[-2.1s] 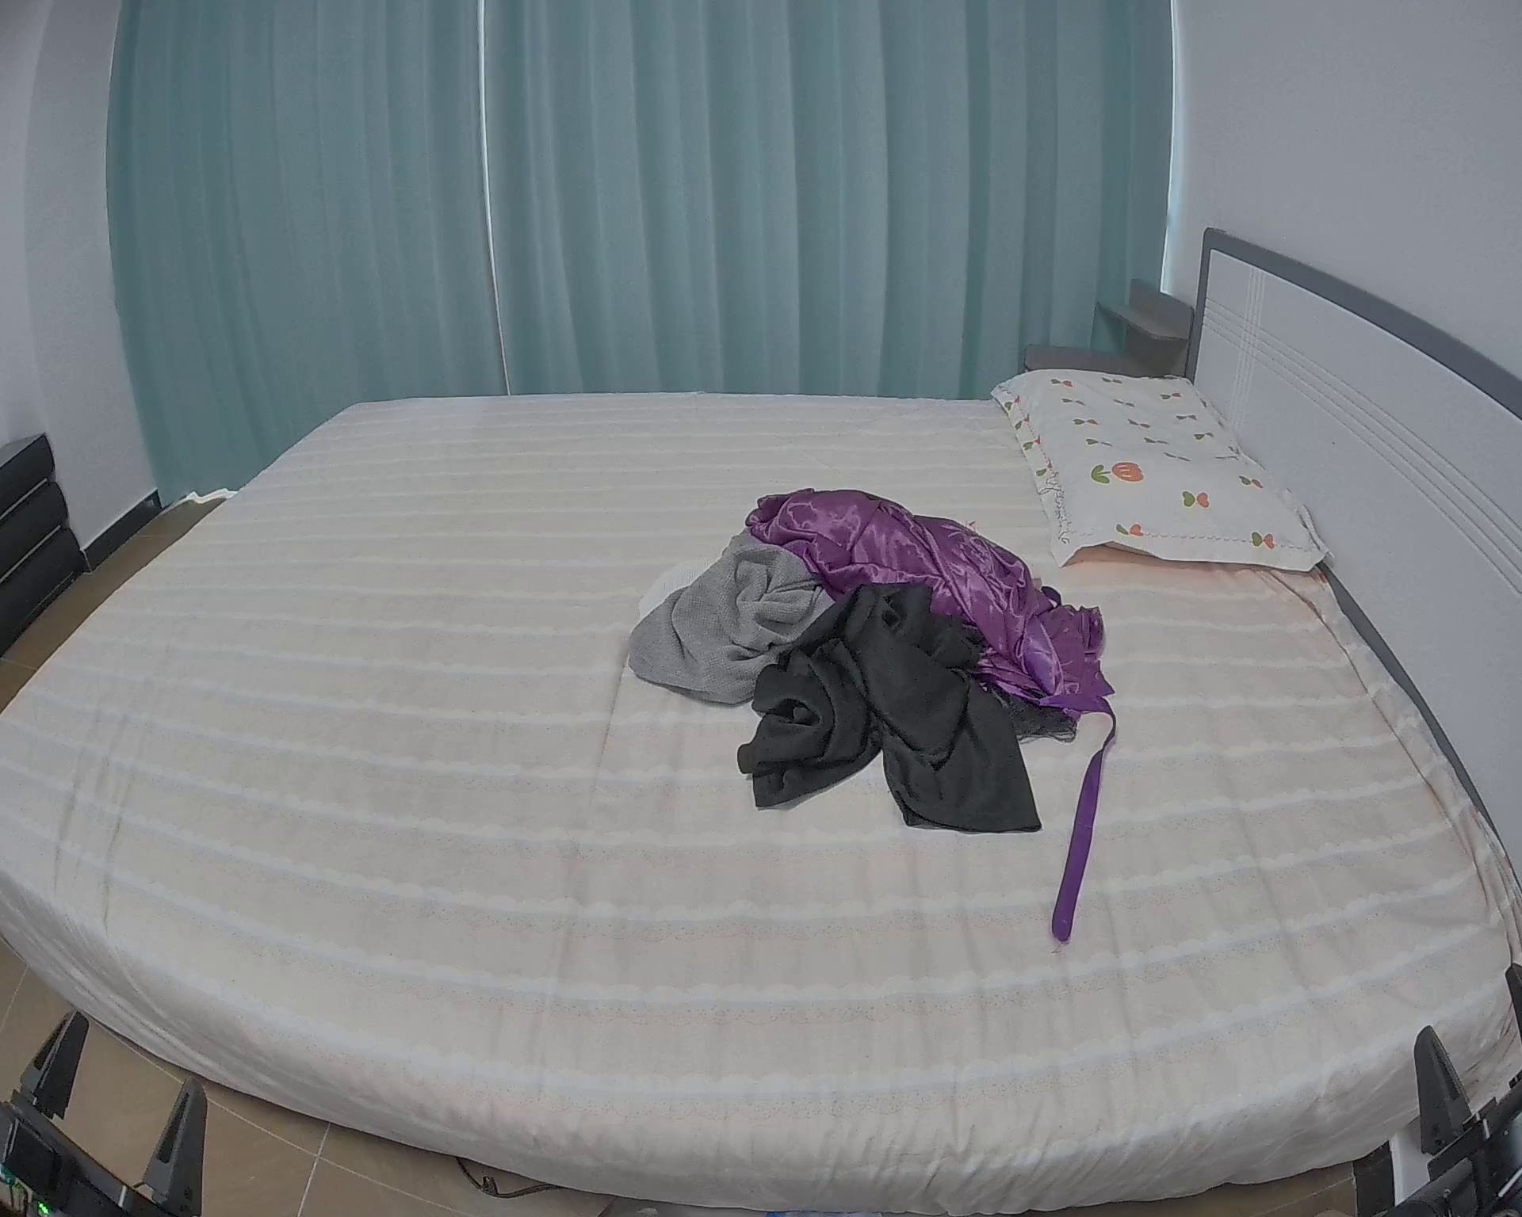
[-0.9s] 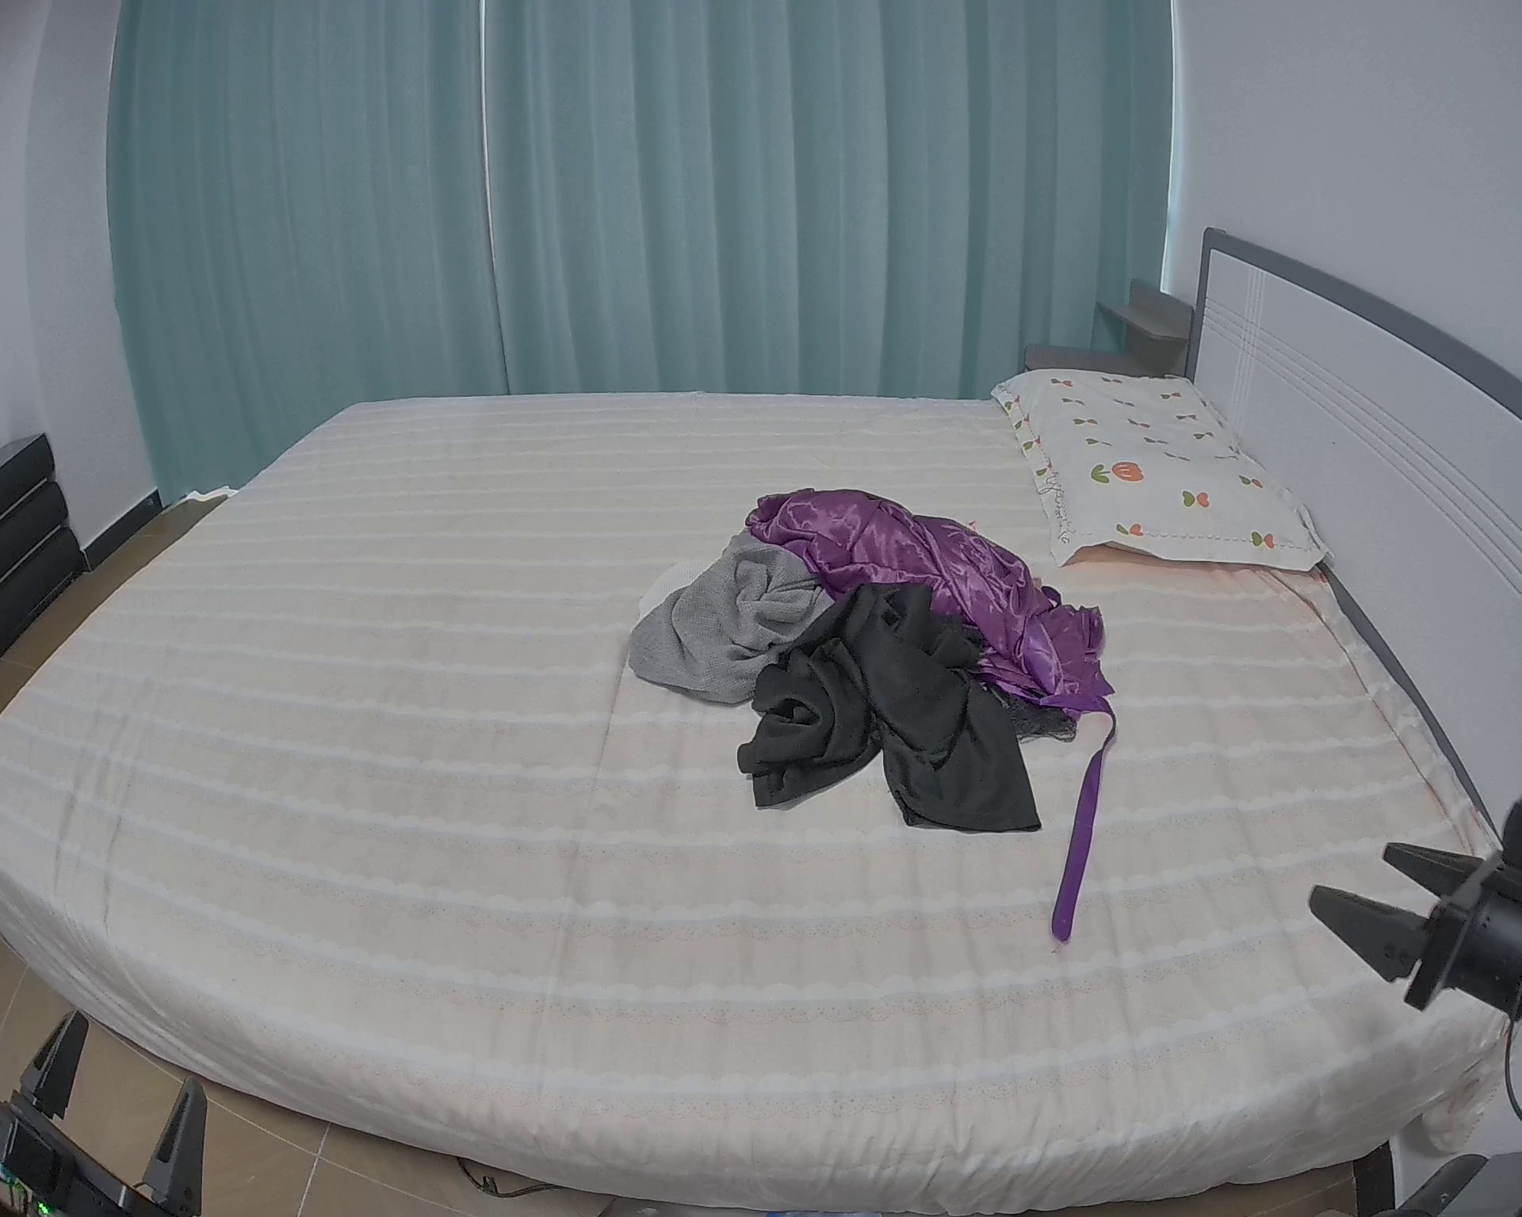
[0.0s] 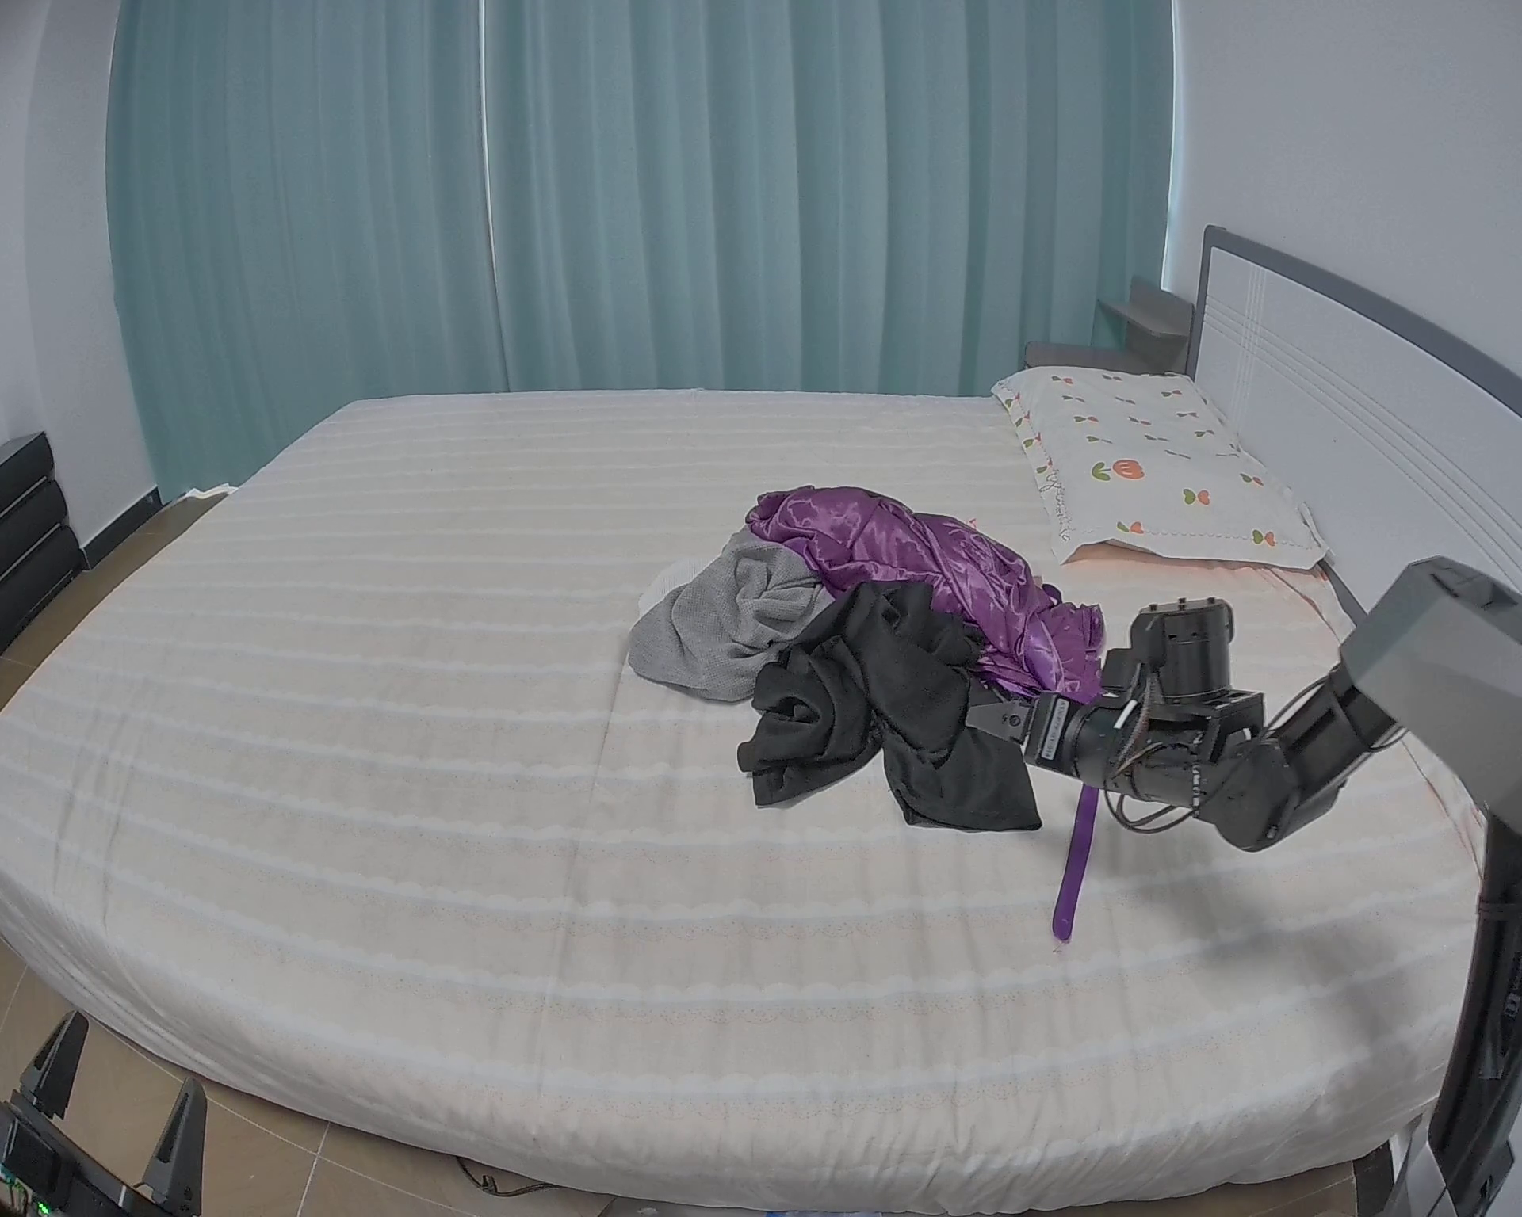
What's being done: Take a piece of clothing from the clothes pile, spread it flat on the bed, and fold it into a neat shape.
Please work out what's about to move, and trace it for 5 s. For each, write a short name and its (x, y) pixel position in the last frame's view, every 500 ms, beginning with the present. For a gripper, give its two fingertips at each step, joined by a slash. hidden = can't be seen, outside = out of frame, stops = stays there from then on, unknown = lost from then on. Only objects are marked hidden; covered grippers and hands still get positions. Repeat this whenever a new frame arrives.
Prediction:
black shirt: (889, 708) (889, 708) (889, 708) (888, 707) (886, 705) (888, 701) (904, 697) (977, 687) (994, 666) (980, 692) (971, 705)
robot's left gripper: (81, 1016)/(191, 1080) (81, 1016)/(191, 1080) (81, 1016)/(191, 1080) (82, 1016)/(191, 1080) (81, 1016)/(191, 1080) (81, 1016)/(191, 1080) (82, 1015)/(194, 1083) (72, 1004)/(184, 1075) (61, 848)/(139, 896) (349, 827)/(462, 863) (589, 842)/(709, 863)
robot's right gripper: (975, 719)/(1058, 749) (942, 760)/(1019, 791) (961, 745)/(1039, 777) (963, 762)/(1039, 792) (977, 781)/(982, 783) (989, 745)/(993, 748) (1007, 655)/(1011, 659) (1046, 483)/(1048, 489) (1046, 424)/(1048, 431) (1028, 471)/(1031, 477) (1013, 501)/(1016, 507)

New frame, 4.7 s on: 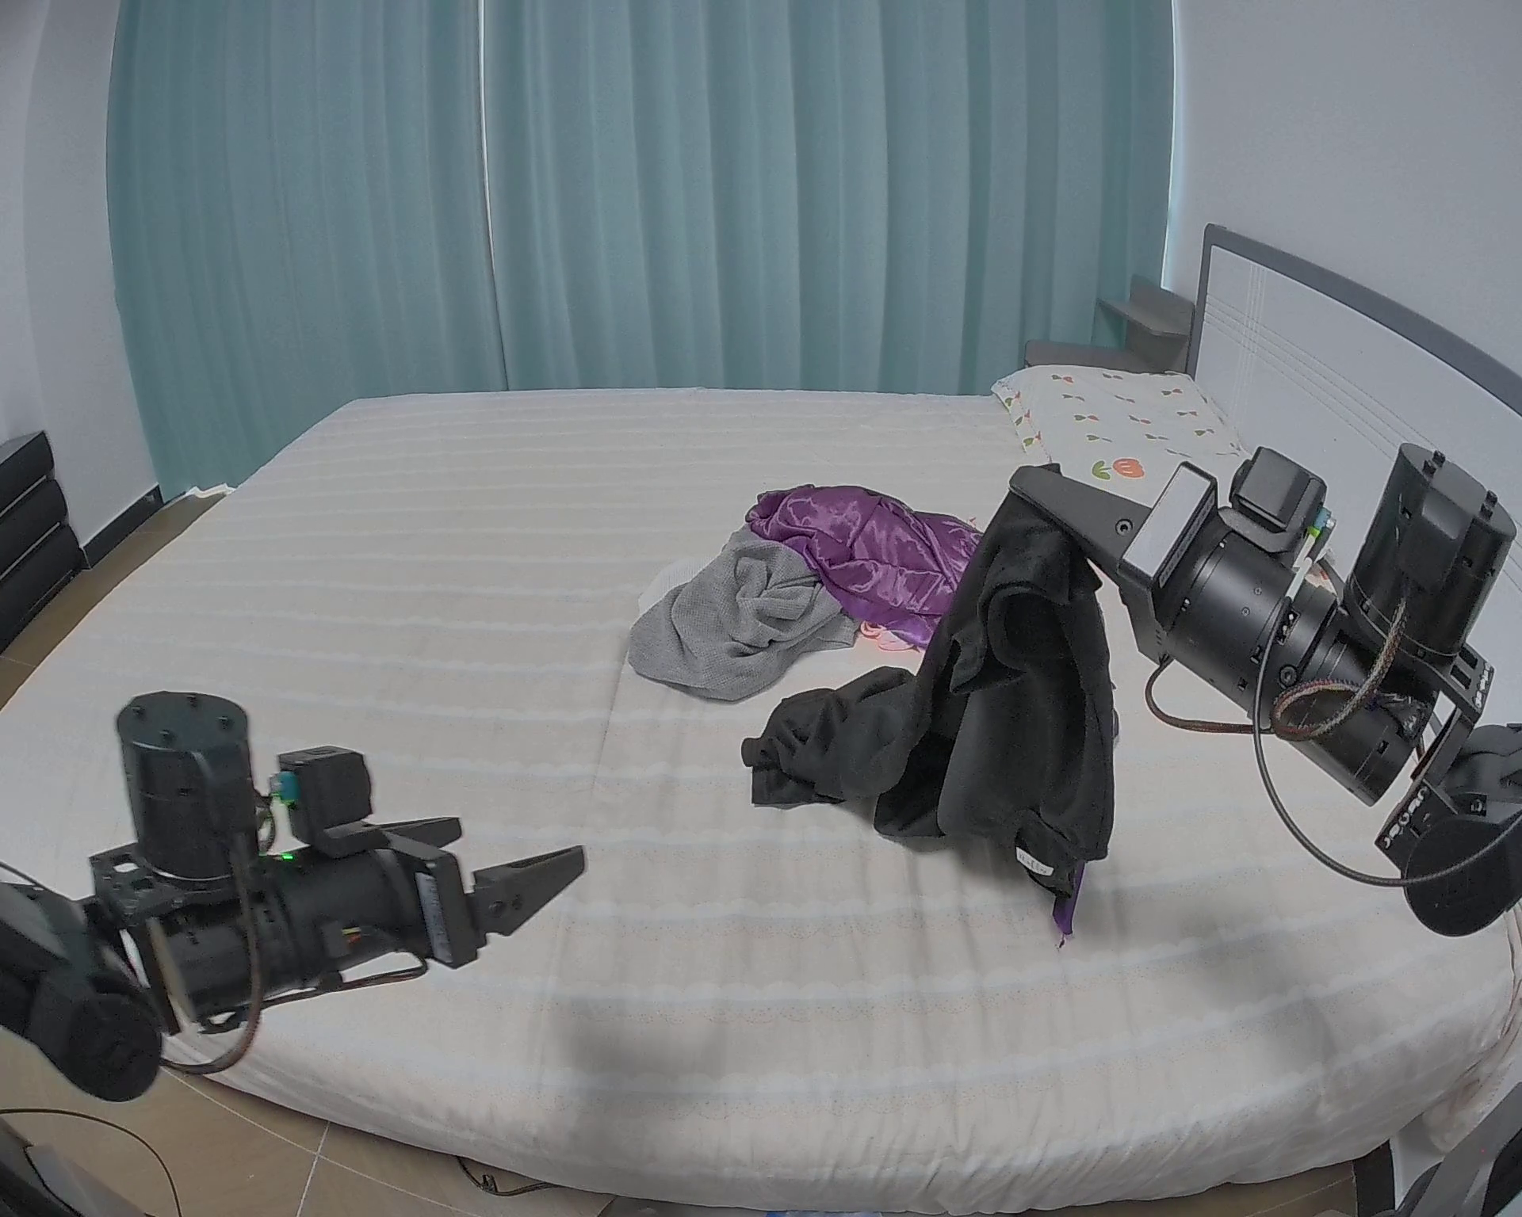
black shirt: (975, 696) (968, 711) (966, 701) (951, 694) (966, 701) (968, 725) (918, 741) (869, 757) (850, 807) (847, 831) (841, 819)
robot's left gripper: (453, 823)/(573, 852) (652, 843)/(770, 860) (733, 827)/(843, 842) (772, 778)/(879, 786) (704, 753)/(800, 750) (721, 749)/(730, 749) (655, 656)/(664, 654) (581, 590)/(590, 585) (618, 741)/(628, 737) (615, 785)/(623, 782) (603, 804)/(612, 800)
robot's right gripper: (1023, 482)/(1026, 489) (1012, 505)/(1015, 512) (1005, 477)/(1008, 484) (983, 449)/(986, 457) (1027, 439)/(1029, 447) (1056, 461)/(1059, 468) (1087, 435)/(1090, 440) (1098, 476)/(1102, 482) (1056, 674)/(1060, 679) (1060, 716)/(1064, 720) (1073, 721)/(1076, 725)

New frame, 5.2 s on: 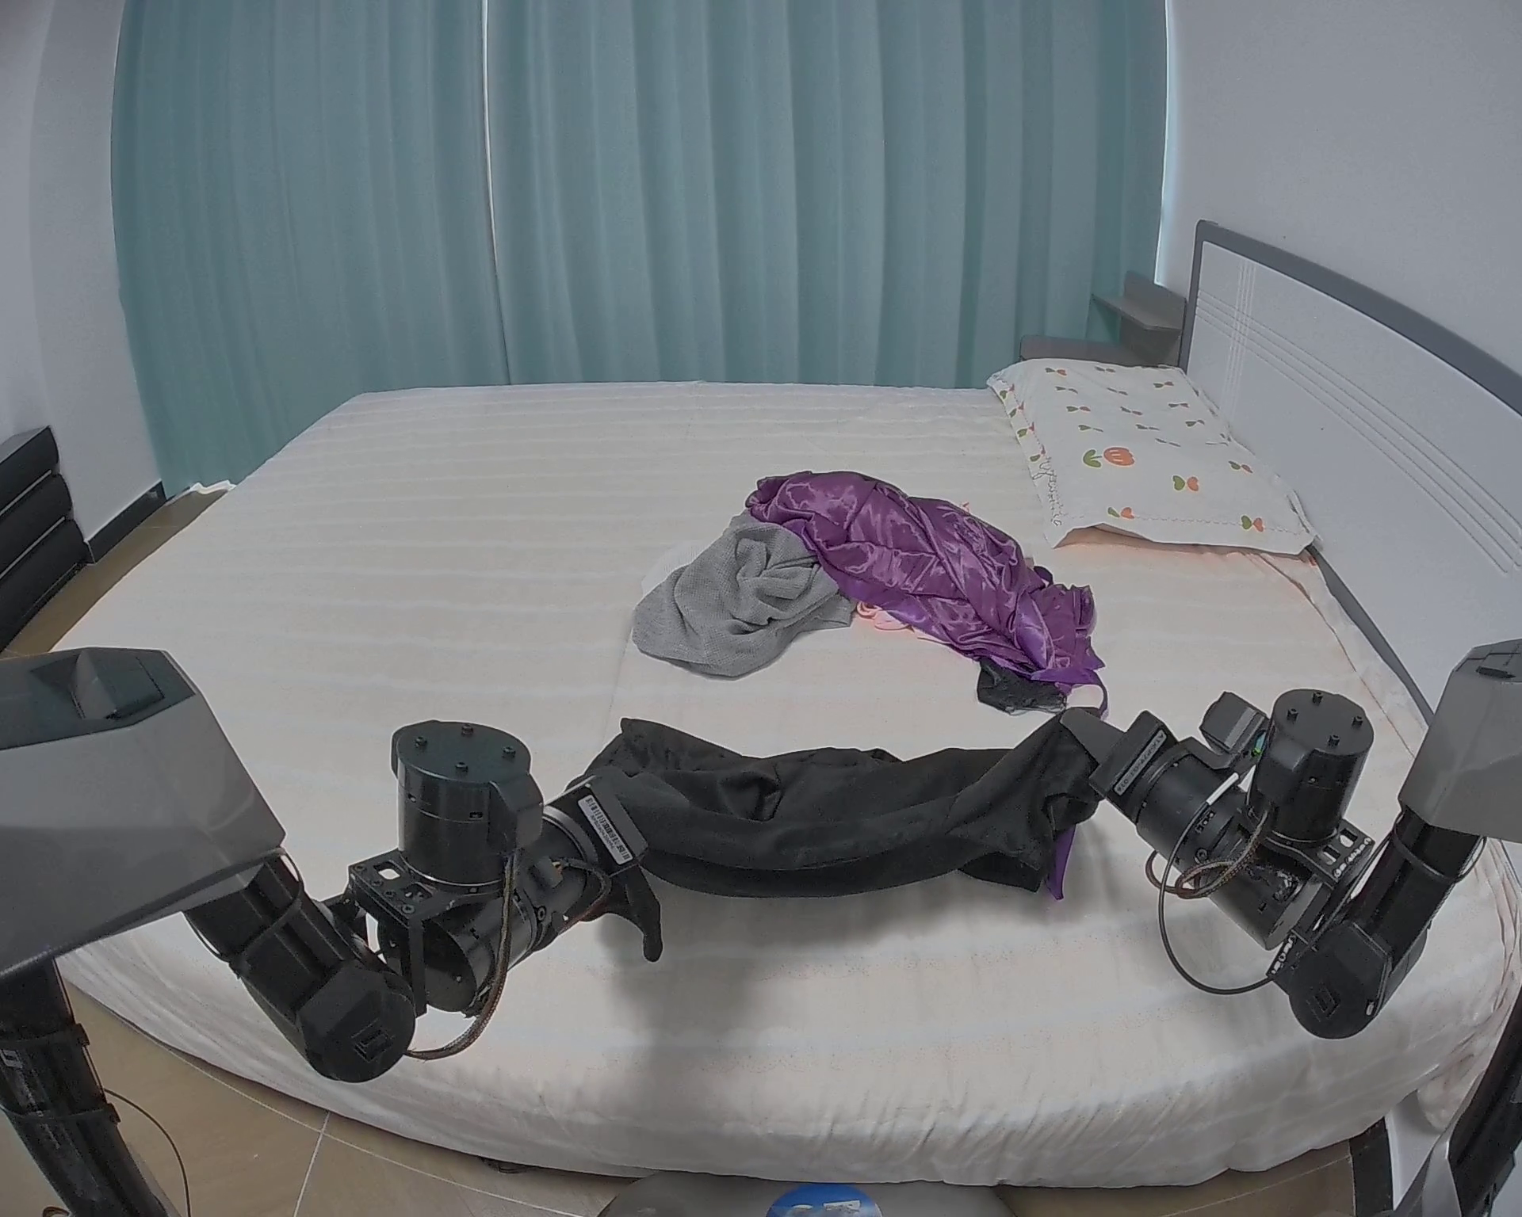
black shirt: (840, 813) (843, 807) (866, 813) (870, 811) (872, 812) (873, 815) (880, 802) (893, 779) (902, 753) (894, 716) (881, 728)
robot's left gripper: (605, 799)/(613, 794) (593, 780)/(602, 775) (585, 771)/(593, 766) (574, 760)/(582, 755) (572, 757)/(580, 751) (572, 756)/(580, 751) (578, 761)/(586, 756) (572, 756)/(581, 751) (514, 674)/(524, 668) (524, 517)/(534, 510) (589, 577)/(598, 572)
robot's right gripper: (1072, 719)/(1076, 723) (1075, 708)/(1079, 712) (1082, 695)/(1086, 699) (1087, 686)/(1090, 690) (1087, 686)/(1091, 690) (1087, 686)/(1091, 690) (1098, 689)/(1101, 693) (1159, 673)/(1162, 678) (1280, 528)/(1282, 534) (1296, 302)/(1299, 310) (1155, 365)/(1160, 371)

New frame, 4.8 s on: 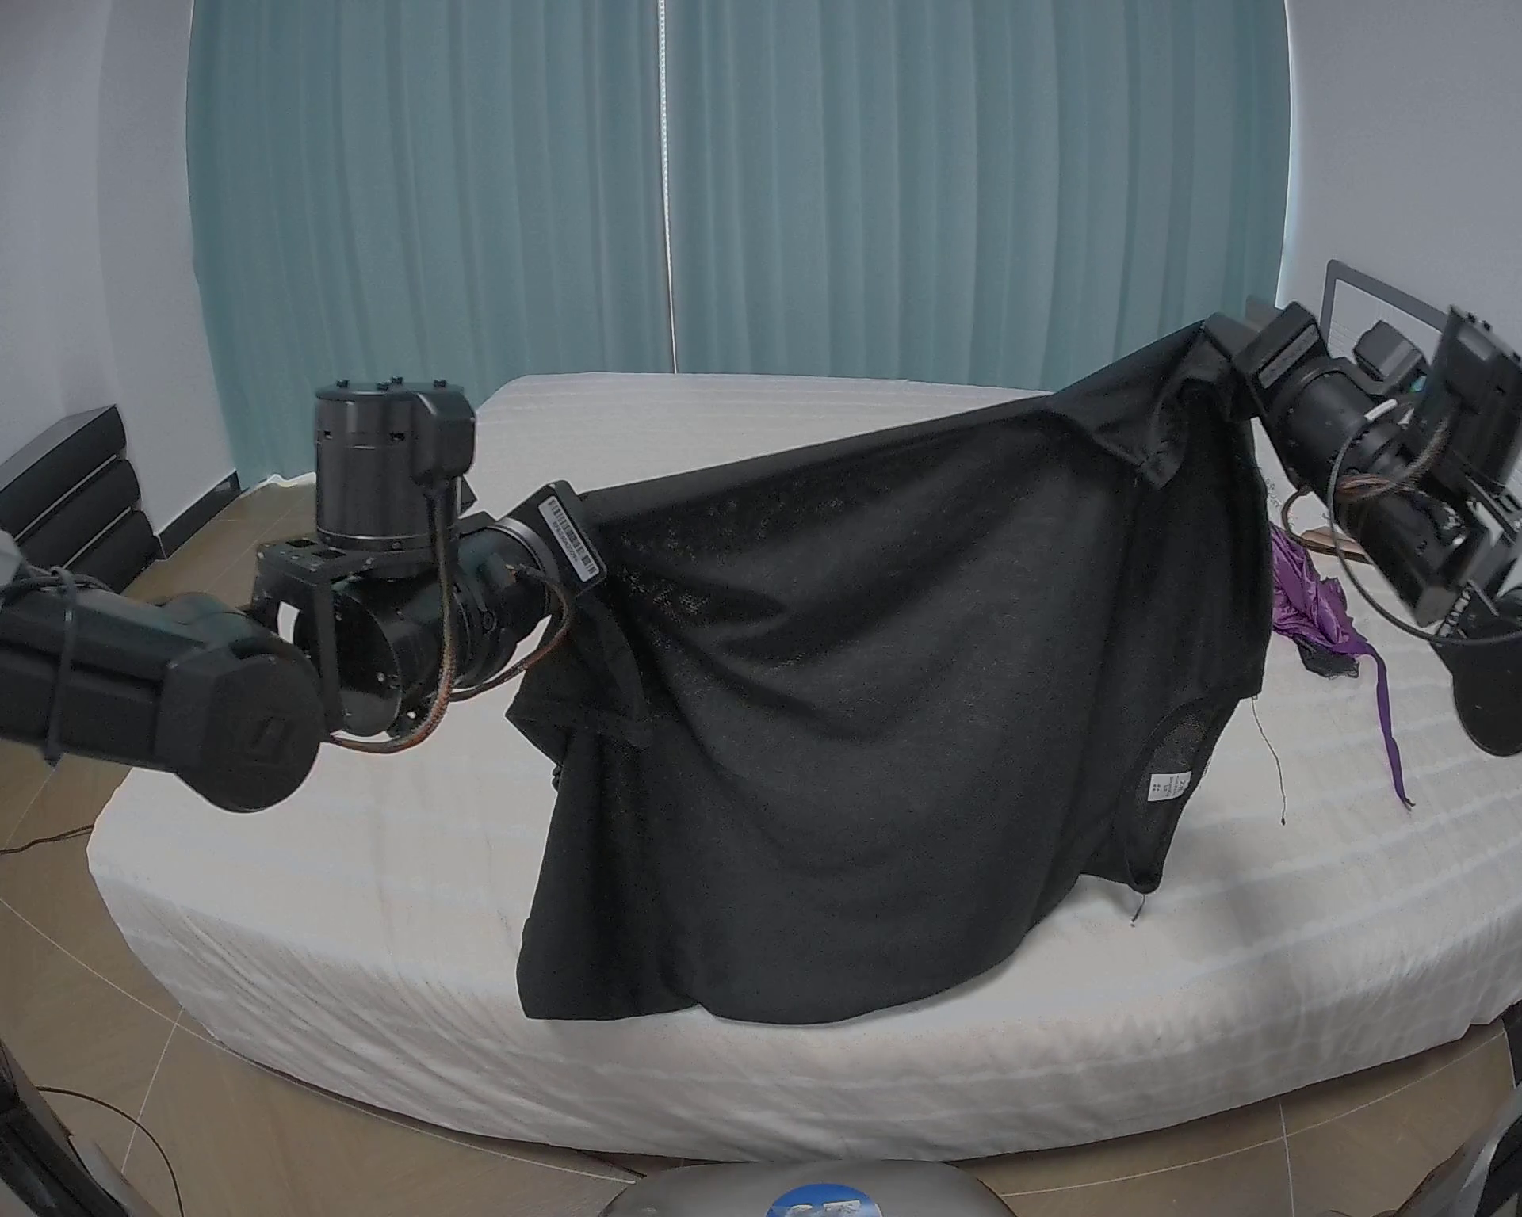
black shirt: (889, 694) (868, 778) (847, 863) (841, 860) (838, 866) (836, 877) stops
robot's left gripper: (568, 547)/(577, 540) (614, 619)/(622, 615) (643, 681)/(652, 675) (589, 696)/(669, 634) (567, 763)/(656, 721) (531, 689)/(608, 627) (534, 742)/(618, 695) (533, 771)/(615, 716) (572, 787)/(649, 741) (570, 739)/(575, 736) (529, 637)/(533, 634)
robot's right gripper: (1214, 331)/(1218, 338) (1083, 473)/(1088, 478) (1041, 581)/(1060, 598) (1041, 553)/(1102, 617) (1026, 646)/(1091, 702) (1077, 573)/(1124, 650) (1075, 637)/(1123, 711) (1085, 675)/(1127, 754) (1093, 688)/(1133, 771) stops

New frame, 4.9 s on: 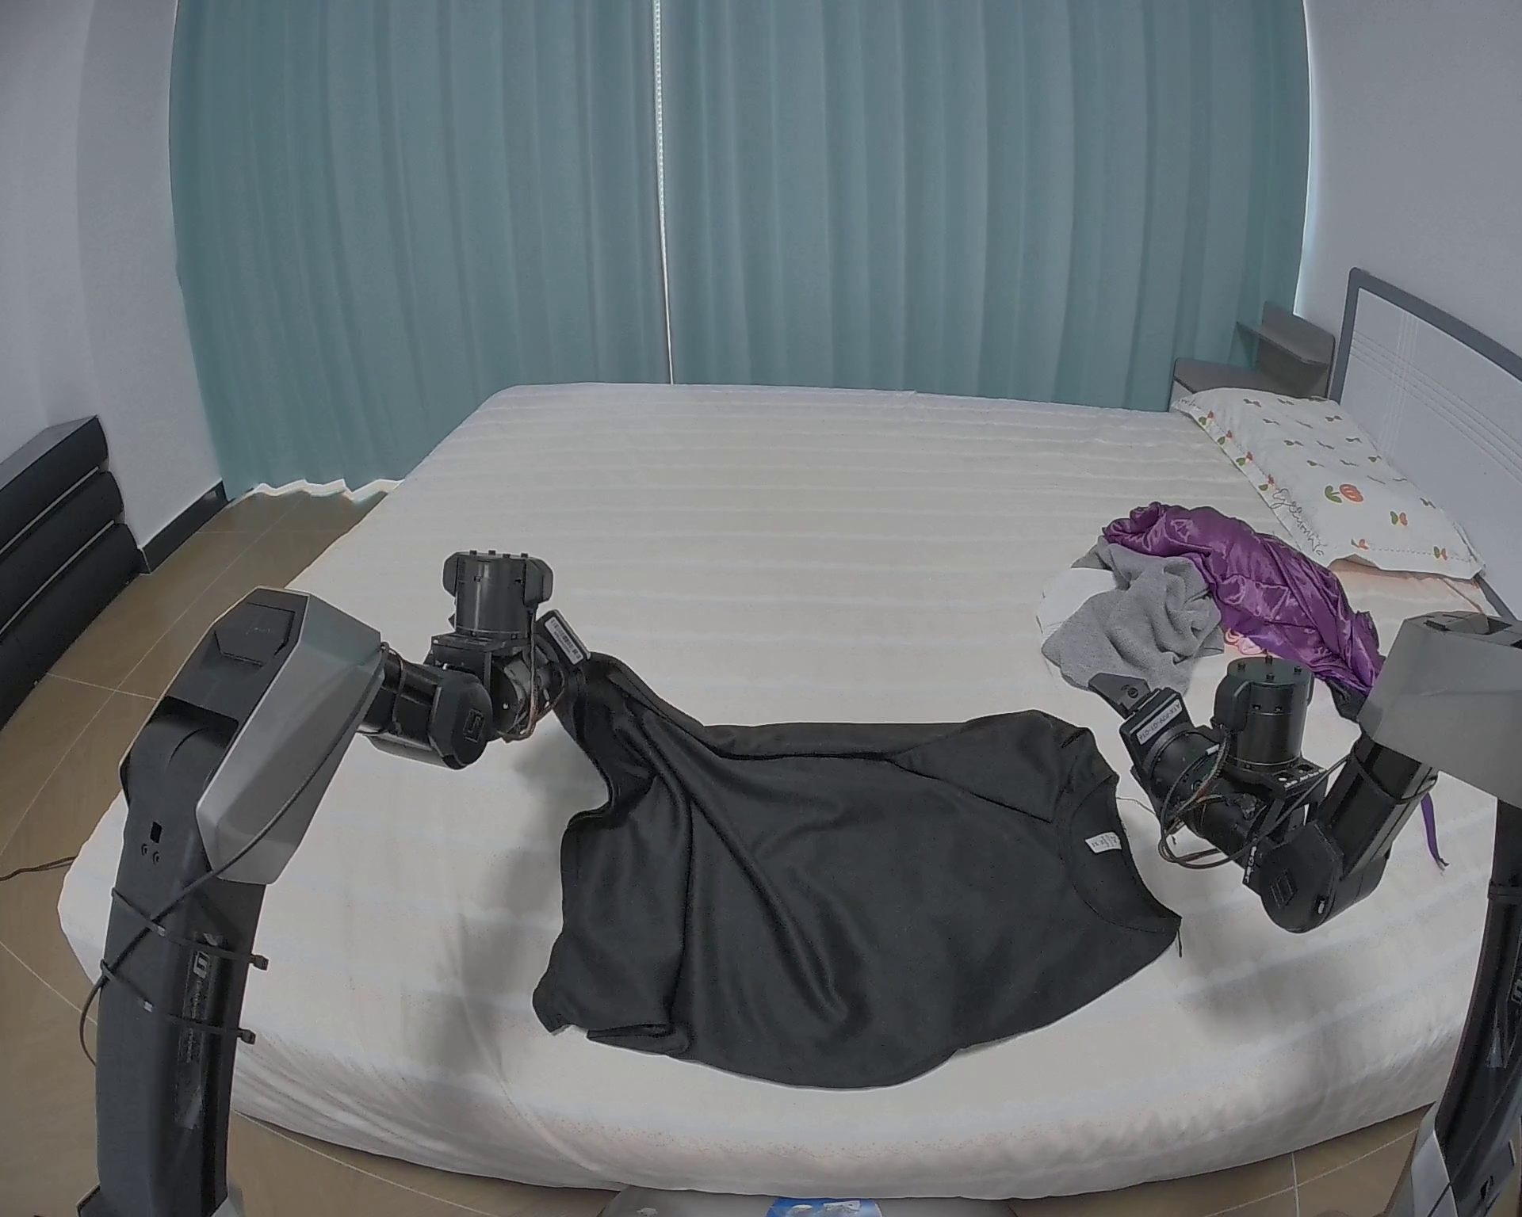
black shirt: (830, 877) (826, 875) (821, 873) (821, 872) (821, 872) (796, 872) (773, 880) (768, 884) stops
robot's left gripper: (538, 656)/(542, 652) (512, 630)/(522, 622) (485, 704)/(556, 645) (454, 775)/(528, 701) (496, 885)/(569, 801) (504, 914)/(575, 828) (478, 951)/(555, 874) (466, 986)/(547, 916) (464, 1007)/(544, 948) (468, 971)/(473, 968) (380, 927)/(385, 924)
robot's right gripper: (1097, 686)/(1136, 770) (1099, 679)/(1137, 763) (1101, 689)/(1138, 772) (1106, 699)/(1142, 784) (1104, 709)/(1141, 795) (1096, 715)/(1135, 800) (1095, 717)/(1134, 802) (1095, 717)/(1134, 802) (1094, 718)/(1133, 803) (1092, 722)/(1131, 806) (1084, 768)/(1139, 837)

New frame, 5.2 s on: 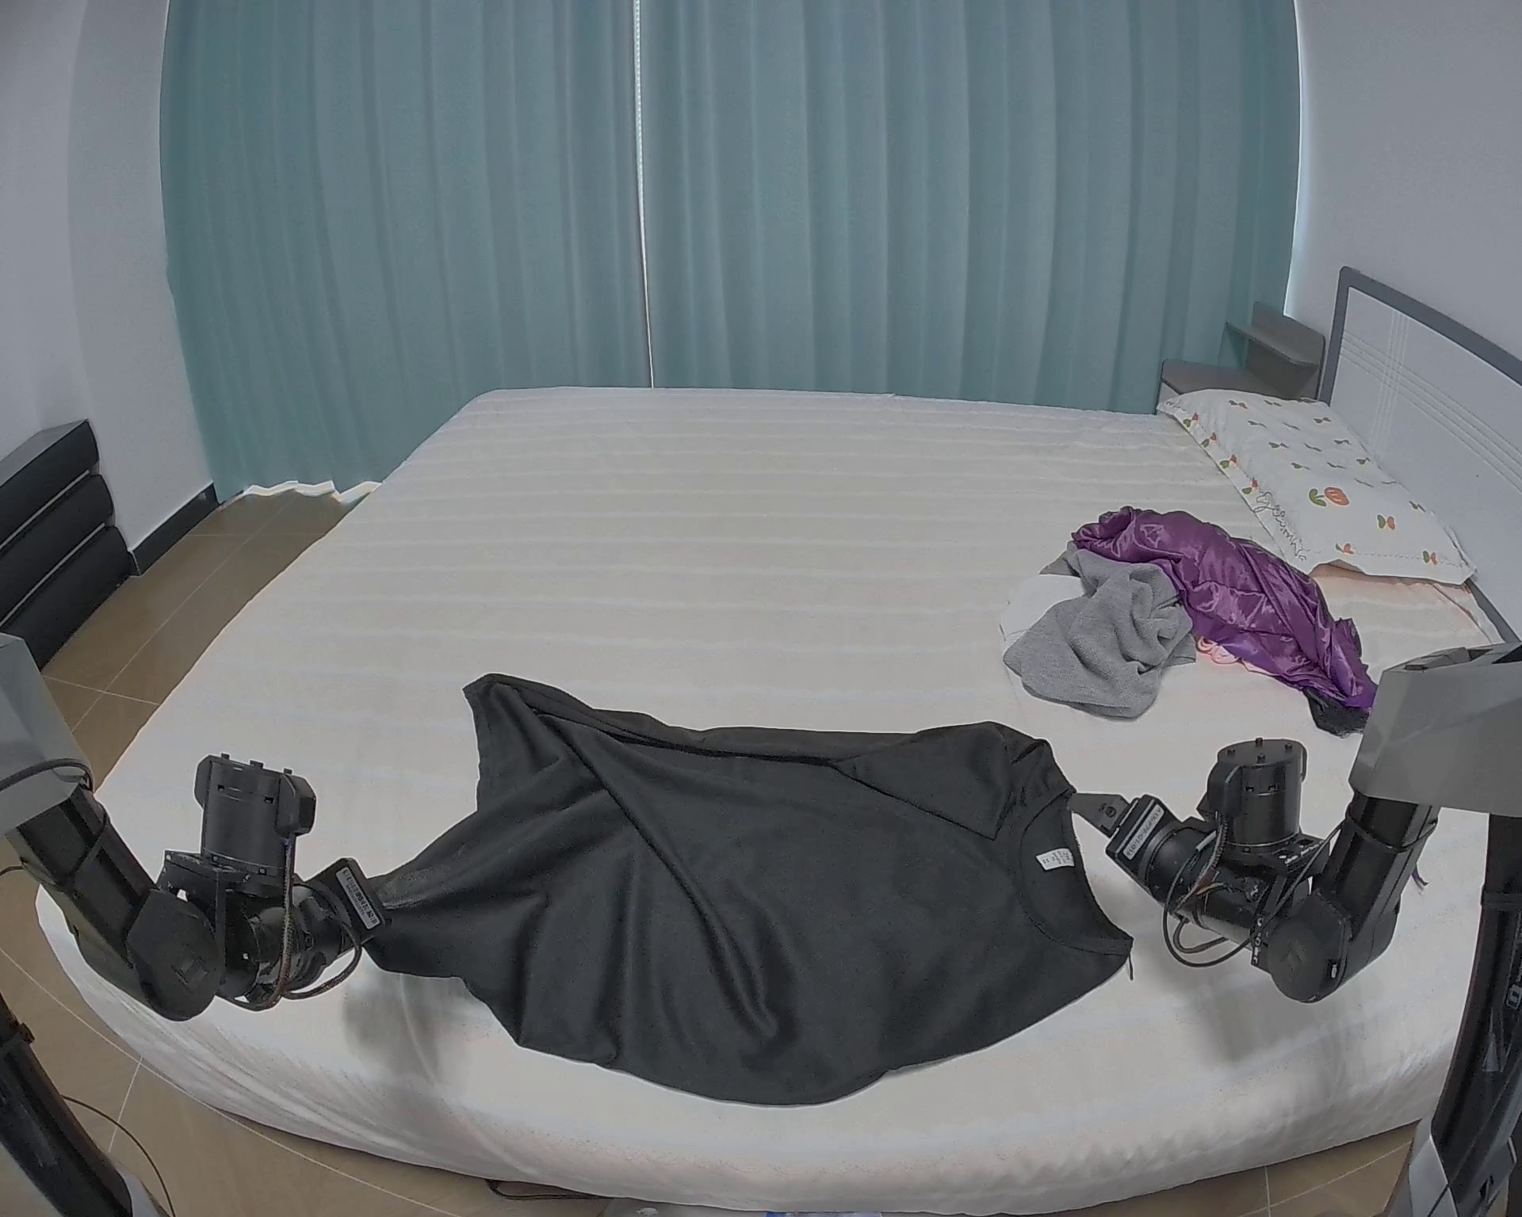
black shirt: (754, 887) (744, 887) (740, 887) (728, 875) (709, 859) (697, 851) stops
robot's left gripper: (357, 916)/(362, 913) (318, 913)/(322, 910) (315, 934)/(320, 932) (322, 918)/(327, 915) (330, 893)/(334, 889) (337, 908)/(341, 905) (341, 917)/(345, 914) (343, 921)/(347, 918) (347, 926)/(352, 923) stops
robot's right gripper: (1076, 804)/(1140, 864) (1067, 878)/(1143, 920) (1055, 930)/(1123, 957) (1078, 895)/(1083, 897) (1057, 772)/(1062, 775) (1011, 732)/(1027, 744) (999, 710)/(1066, 764) (979, 818)/(1056, 864) (888, 933)/(981, 953) (843, 934)/(941, 947) (910, 946)/(916, 947)

